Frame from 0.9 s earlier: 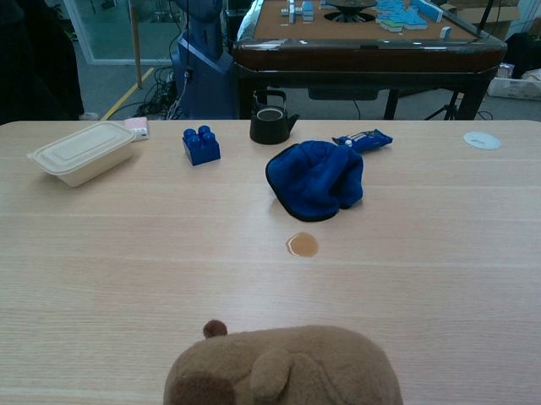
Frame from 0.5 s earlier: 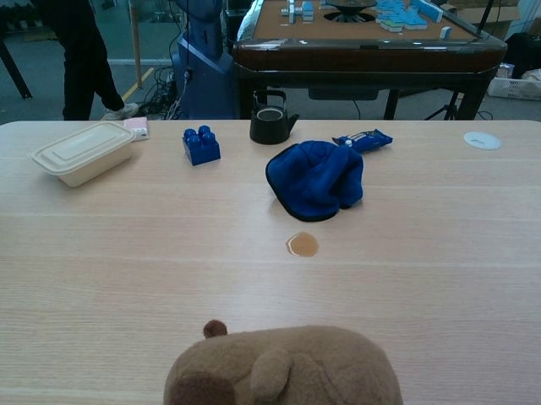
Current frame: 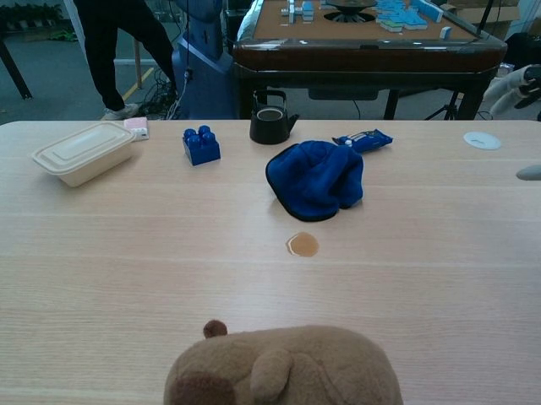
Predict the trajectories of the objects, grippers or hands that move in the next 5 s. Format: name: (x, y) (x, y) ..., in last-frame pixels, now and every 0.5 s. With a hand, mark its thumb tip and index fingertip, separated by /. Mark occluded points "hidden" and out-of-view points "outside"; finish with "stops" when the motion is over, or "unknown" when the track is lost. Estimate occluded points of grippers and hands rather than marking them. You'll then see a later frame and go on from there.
blue cleaning cloth: (314, 179) (314, 179) (314, 179) (315, 178) (310, 181) (287, 151) (297, 178) (294, 231) (304, 242) (327, 223) (332, 217)
right robot hand: (517, 175)/(484, 99) (412, 157)/(396, 104) (352, 161)/(341, 115) (329, 164)/(325, 140) (317, 157)/(312, 147) (298, 113)/(288, 100) (310, 136)/(297, 121) (295, 197)/(283, 182) (311, 210)/(299, 197) (339, 192)/(328, 179) (341, 191)/(331, 177)

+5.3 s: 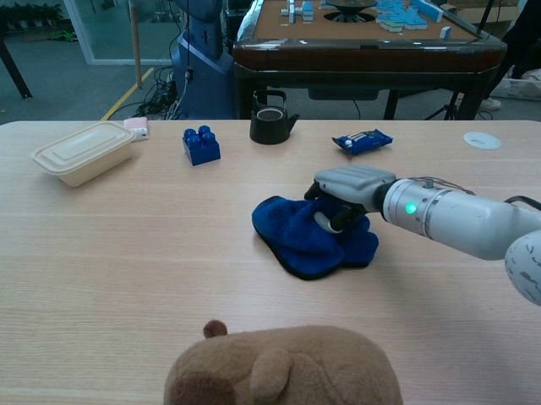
blue cleaning cloth: (314, 236) (282, 263) (315, 221) (341, 185) (310, 215) (268, 249) (298, 227) (330, 195) (332, 159) (330, 171) (330, 171)
right robot hand: (316, 215)/(305, 202) (281, 236)/(268, 221) (321, 189)/(311, 175) (347, 161)/(339, 146) (299, 221)/(287, 204) (259, 254)/(244, 238) (293, 221)/(281, 206) (330, 173)/(321, 158) (338, 127)/(330, 104) (341, 156)/(328, 96) (406, 132)/(391, 57)

